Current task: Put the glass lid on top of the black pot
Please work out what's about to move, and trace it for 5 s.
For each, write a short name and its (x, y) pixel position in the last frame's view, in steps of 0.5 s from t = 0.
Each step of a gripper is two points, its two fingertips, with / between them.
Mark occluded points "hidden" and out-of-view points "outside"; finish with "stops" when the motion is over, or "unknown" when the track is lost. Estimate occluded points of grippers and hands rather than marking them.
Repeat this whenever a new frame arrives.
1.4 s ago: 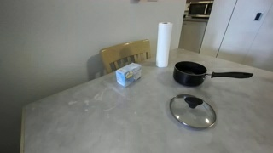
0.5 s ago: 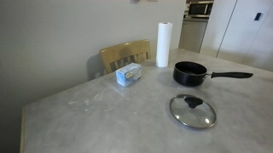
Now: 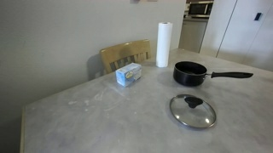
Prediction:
gripper: outside outside outside (254, 75)/(259, 81) (253, 75)/(258, 80) (253, 75)/(258, 80) (253, 75)/(258, 80) (253, 75)/(258, 80) (249, 73)/(266, 80) (248, 73)/(270, 80) (245, 78)/outside

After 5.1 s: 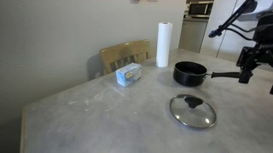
glass lid: (193, 111) (193, 111) (193, 111) (193, 111) (193, 111) (192, 111) (190, 112) (190, 111) (191, 96) (192, 72) (191, 63)
gripper: (243, 83)/outside (219, 87)/(236, 102) (218, 89)/(237, 106) (199, 90)/(215, 107) (188, 92)/(200, 108) (190, 97)/(199, 113) (189, 104)/(193, 111) (189, 104)/(193, 111) (191, 88)/(196, 94) (190, 61)/(195, 65) (194, 55)/(199, 57)

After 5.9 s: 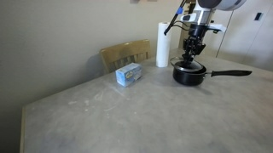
glass lid: (186, 64) (190, 65) (194, 65) (198, 66) stops
black pot: (194, 74) (196, 73) (197, 73) (199, 73) stops
gripper: (186, 59)/(190, 62) (189, 59)/(193, 61) (193, 60)/(198, 63) (198, 62)/(204, 64) (198, 61)/(204, 63) (197, 59)/(202, 61) (198, 59)/(203, 61) (198, 60)/(204, 62) (198, 60)/(203, 62) stops

